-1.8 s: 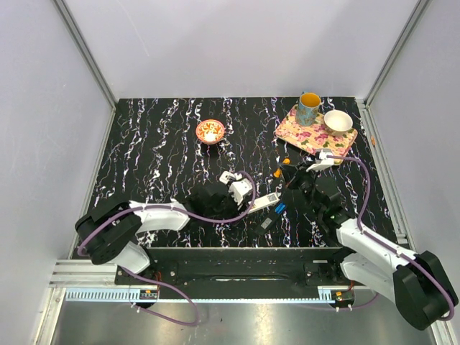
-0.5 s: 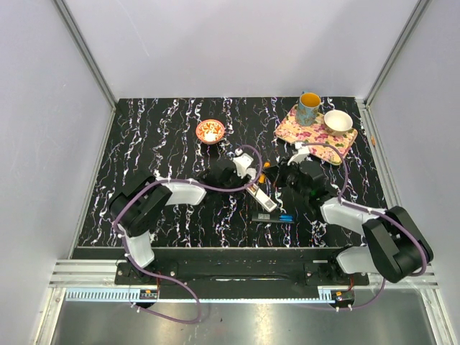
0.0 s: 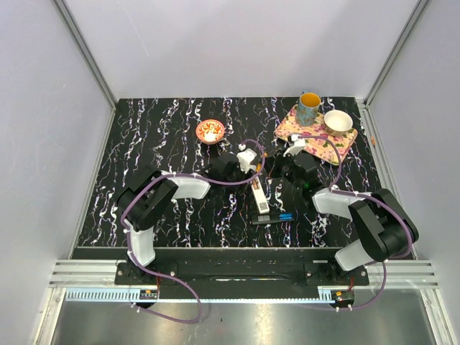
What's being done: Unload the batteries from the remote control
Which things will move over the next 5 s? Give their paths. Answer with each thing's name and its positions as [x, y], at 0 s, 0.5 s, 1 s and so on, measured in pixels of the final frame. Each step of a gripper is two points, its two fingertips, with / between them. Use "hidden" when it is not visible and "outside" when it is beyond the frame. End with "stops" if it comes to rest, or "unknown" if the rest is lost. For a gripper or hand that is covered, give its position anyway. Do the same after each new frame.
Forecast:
orange-handled screwdriver: [259, 166] [263, 161] [264, 164] [265, 166] [265, 167] [265, 166] [264, 164] [261, 164] [256, 170] [253, 171] [271, 164]
orange battery: [255, 185] [255, 185] [255, 185] [255, 185] [254, 185] [254, 185] [254, 185] [253, 185] [254, 184] [252, 168] [248, 145]
robot's left gripper: [241, 178]/[249, 185] [244, 185]/[249, 188] [248, 188]/[251, 190] [249, 187]/[252, 189] [249, 187]/[251, 188] [249, 187]/[251, 189] [248, 188]/[250, 189] [248, 188]/[250, 189] [249, 188]/[251, 189] [245, 187]/[251, 191] [236, 186]/[247, 197]
robot's right gripper: [262, 159]/[262, 159] [266, 155]/[266, 155] [267, 158]/[267, 158] [267, 161]/[267, 161] [267, 162]/[267, 162] [266, 161]/[266, 161] [265, 160]/[265, 160] [261, 160]/[261, 160] [252, 168]/[252, 168] [252, 170]/[252, 170] [275, 154]/[276, 154]

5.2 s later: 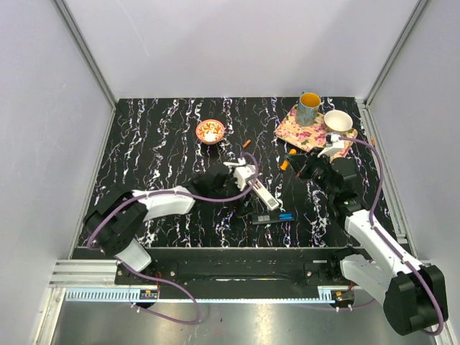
orange-handled screwdriver: [286, 162] [288, 169] [288, 171] [285, 174] [283, 181] [280, 186] [276, 185] [274, 183] [280, 183] stops
slim white remote with label: [263, 193] [263, 193] [263, 193] [263, 193] [262, 192] [261, 191] [259, 189] [258, 187] [259, 185] [259, 180] [259, 179]
black remote: [273, 218] [273, 218] [268, 218] [262, 219] [260, 219] [258, 218] [255, 218] [255, 217] [259, 214] [259, 210] [259, 209]
blue battery: [285, 216] [285, 216] [280, 214] [272, 214] [270, 213] [269, 212] [264, 211] [264, 209] [268, 206] [268, 202] [268, 201]
blue battery: [287, 219] [287, 219] [281, 217] [273, 217] [272, 216] [270, 215] [265, 213] [266, 211] [270, 208] [270, 203] [270, 202]
robot's left gripper: [245, 195]/[255, 209] [260, 208]/[267, 225] [263, 216]/[267, 224] [248, 218]/[256, 229] [248, 216]/[257, 229] [249, 214]/[255, 222] [241, 214]/[250, 226] [249, 213]/[254, 220] [253, 210]/[259, 216] [254, 206]/[261, 212] [253, 205]/[260, 211]
robot's right gripper: [289, 157]/[289, 157] [291, 164]/[292, 164] [290, 165]/[290, 165] [287, 169]/[287, 169] [286, 180]/[287, 180] [279, 184]/[279, 184] [274, 182]/[274, 182] [275, 177]/[276, 177] [283, 175]/[283, 175] [289, 177]/[289, 177] [285, 176]/[285, 176]

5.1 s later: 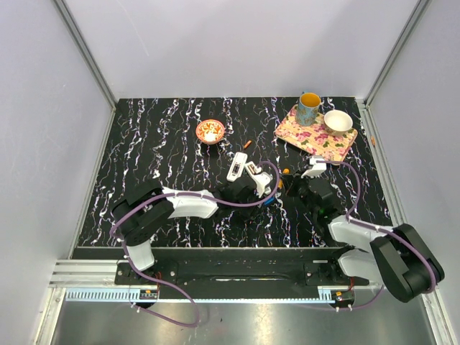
blue battery: [268, 201] [268, 201] [268, 201] [267, 200] hidden hidden hidden [270, 198] hidden [251, 200] [252, 199]
robot's left gripper: [253, 205]/[259, 211] [253, 205]/[259, 211] [253, 205]/[259, 211] [252, 205]/[259, 211] [252, 205]/[259, 211] [254, 203]/[260, 209] [253, 204]/[260, 209] [249, 204]/[262, 213] [262, 221]/[272, 231] [250, 216]/[256, 220] [252, 209]/[252, 209]
robot's right gripper: [283, 175]/[284, 175] [283, 174]/[283, 174] [284, 174]/[284, 174] [282, 173]/[282, 173] [283, 171]/[283, 171] [272, 179]/[273, 179] [280, 172]/[280, 172] [282, 174]/[282, 174] [283, 175]/[284, 175] [282, 175]/[282, 175] [278, 175]/[278, 175]

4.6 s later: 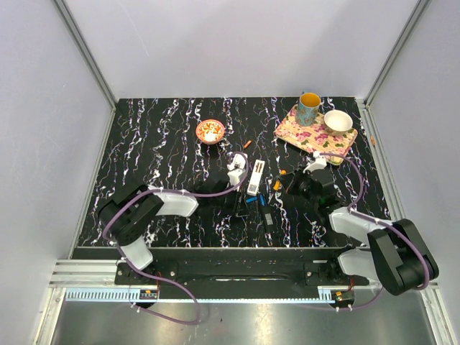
orange-handled screwdriver: [278, 183] [275, 180] [274, 181] [273, 182] [270, 180] [266, 177] [269, 178] [276, 175] [280, 174] [277, 176] [271, 178]
wide white remote: [237, 167] [237, 167] [237, 167] [237, 167] [237, 167] [237, 167] [239, 168] [239, 168] [241, 166] [237, 183] [239, 195]
blue battery: [262, 200] [262, 200] [262, 200] [262, 200] [263, 201] [268, 203] [281, 201] [291, 193] [300, 190] hidden hidden
robot's left gripper: [247, 212]/[249, 213] [254, 208]/[254, 208] [257, 203]/[257, 203] [258, 201]/[258, 201] [258, 201]/[258, 201] [251, 201]/[253, 201] [241, 194]/[249, 197] [220, 176]/[238, 182] [228, 171]/[238, 175] [220, 184]/[230, 188] [225, 208]/[235, 215]
robot's right gripper: [280, 178]/[280, 178] [277, 174]/[277, 174] [278, 175]/[278, 175] [275, 177]/[275, 177] [274, 176]/[274, 176] [267, 173]/[267, 173] [271, 171]/[271, 172] [278, 169]/[278, 169] [282, 168]/[282, 168] [280, 169]/[280, 169] [272, 171]/[273, 171]

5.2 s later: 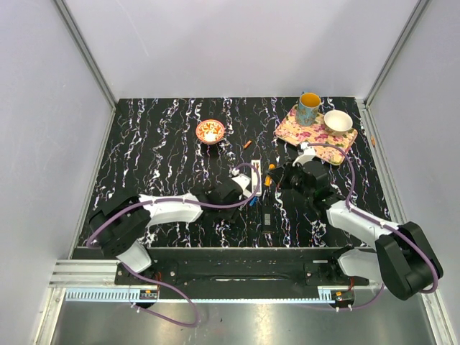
orange-handled screwdriver: [268, 178] [256, 182] [247, 178] [241, 177] [246, 178] [251, 177] stops
robot's left gripper: [226, 208]/[237, 214] [220, 210]/[237, 219] [220, 210]/[233, 215] [222, 208]/[233, 213] [227, 205]/[238, 209] [230, 202]/[241, 207] stops
robot's right gripper: [269, 172]/[269, 172] [256, 176]/[256, 176] [247, 170]/[247, 170] [240, 172]/[240, 172] [249, 171]/[249, 171] [253, 170]/[254, 170] [255, 168]/[255, 168] [254, 168]/[254, 168] [253, 171]/[253, 171] [252, 170]/[252, 170] [254, 165]/[255, 165]

